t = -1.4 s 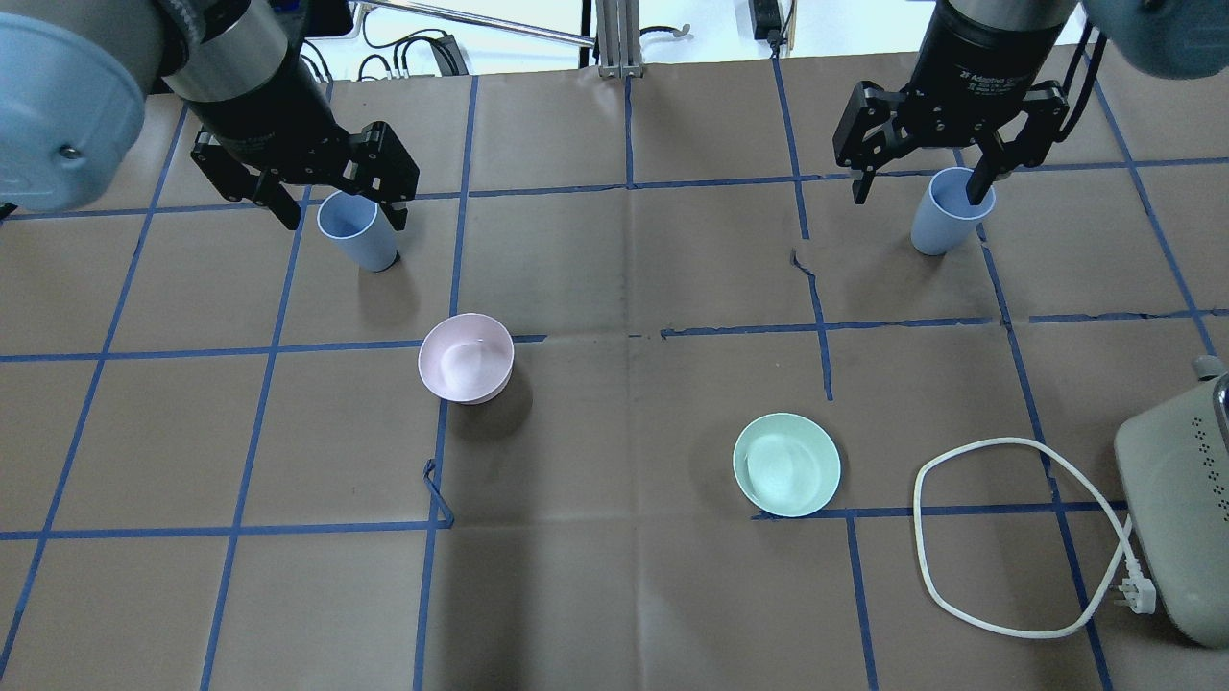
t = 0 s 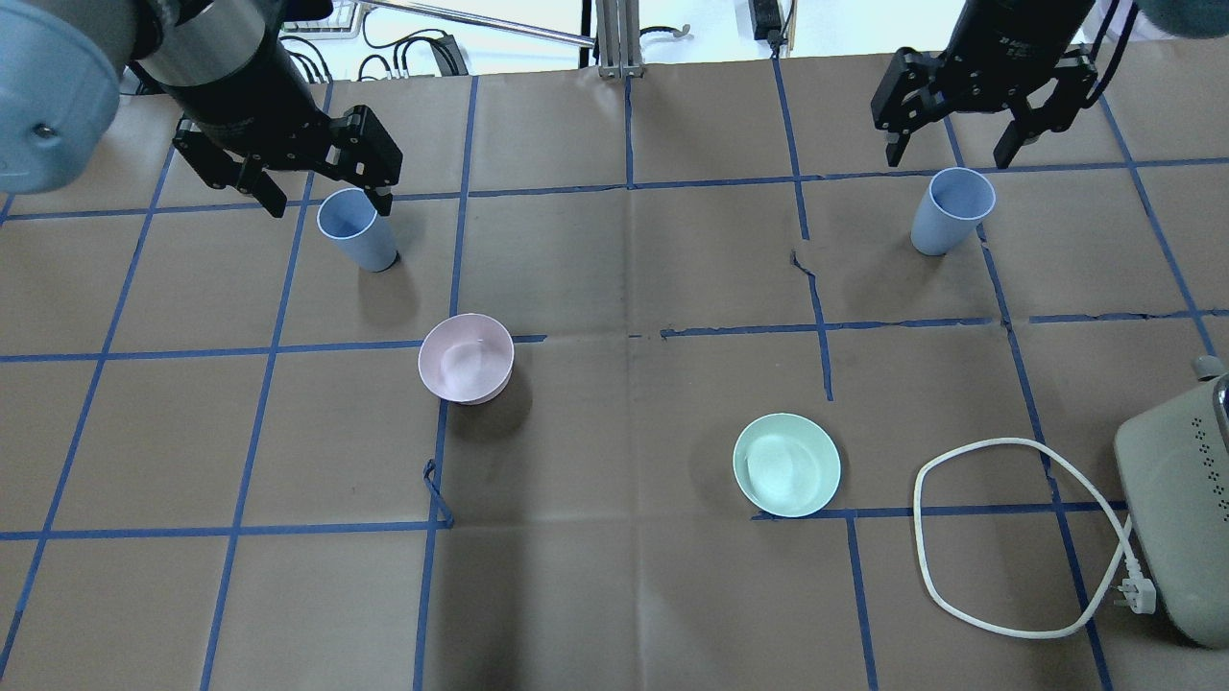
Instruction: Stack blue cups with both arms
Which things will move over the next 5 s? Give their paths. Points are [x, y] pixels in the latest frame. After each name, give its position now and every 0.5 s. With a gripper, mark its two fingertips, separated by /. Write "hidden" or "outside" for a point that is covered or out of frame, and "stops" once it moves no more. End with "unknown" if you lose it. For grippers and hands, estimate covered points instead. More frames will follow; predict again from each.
blue cup: [359, 230] [359, 230] [359, 230] [359, 230] [359, 230] [359, 230] [452, 206] [564, 211] [606, 224] [622, 230] [622, 230]
blue cup: [951, 209] [951, 209] [951, 209] [951, 209] [951, 209] [951, 209] [975, 170] [1014, 134] [1029, 127] [1013, 126] [965, 125]
robot's left gripper: [283, 206]/[381, 205] [291, 186]/[379, 182] [301, 176]/[375, 173] [324, 197]/[391, 195] [354, 222]/[407, 220] [380, 226]/[390, 226] [445, 198]/[448, 198] [589, 206]/[592, 206] [630, 226]/[634, 226] [618, 215]/[666, 216] [568, 186]/[645, 186]
robot's right gripper: [894, 159]/[994, 162] [985, 94]/[1074, 90] [1017, 108]/[1097, 104] [974, 164]/[1045, 161] [955, 205]/[1021, 203] [966, 210]/[1001, 208] [998, 177]/[1001, 177] [1057, 123]/[1061, 123] [1077, 118]/[1082, 117] [1074, 118]/[1079, 118] [1039, 119]/[1044, 119]

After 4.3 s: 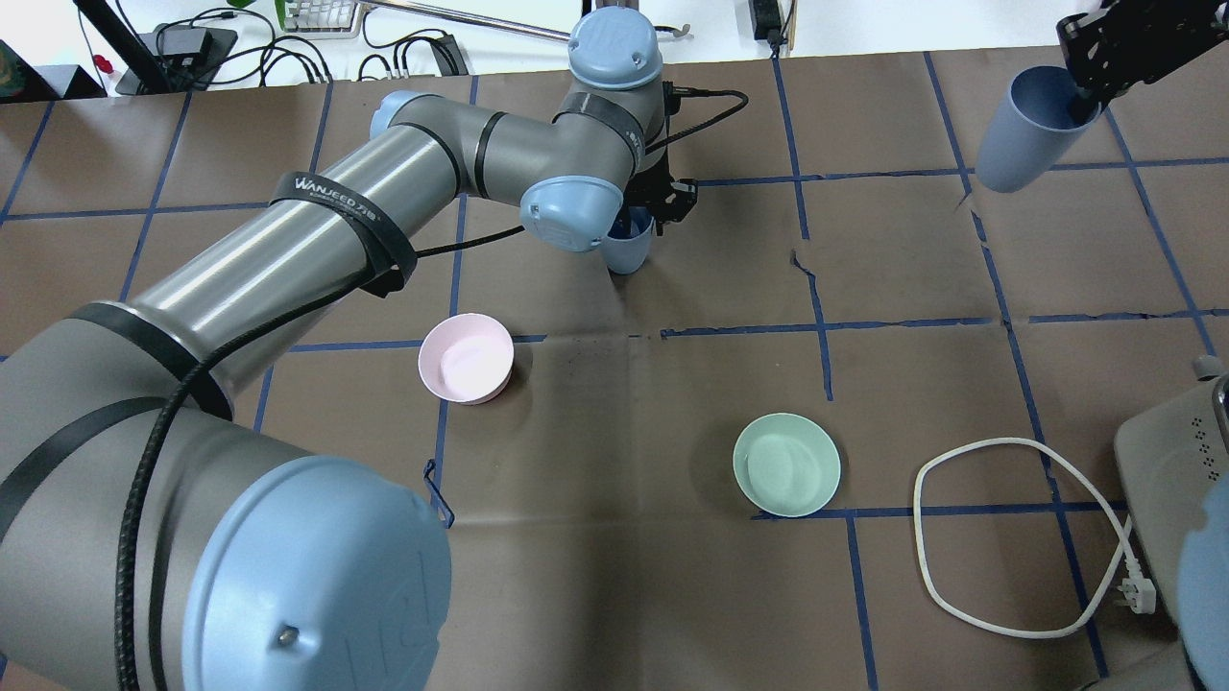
blue cup: [1033, 127] [986, 126] [938, 125] [802, 126] [683, 133] [627, 154] [616, 183] [616, 196] stops
robot's left gripper: [628, 225]/[653, 226] [600, 196]/[672, 197] [495, 175]/[579, 171] [387, 192]/[478, 183] [319, 217]/[415, 208] [272, 229]/[373, 219] [253, 230]/[353, 217] [253, 232]/[354, 221] stops
robot's right gripper: [1077, 118]/[1081, 118] [1064, 118]/[1069, 118] [985, 119]/[990, 119] [852, 116]/[856, 117] [699, 133]/[702, 134] [647, 165]/[651, 166] [646, 189]/[650, 190] [643, 187]/[648, 188] [640, 144]/[708, 161] [757, 169]/[852, 181] [844, 215]/[944, 229]

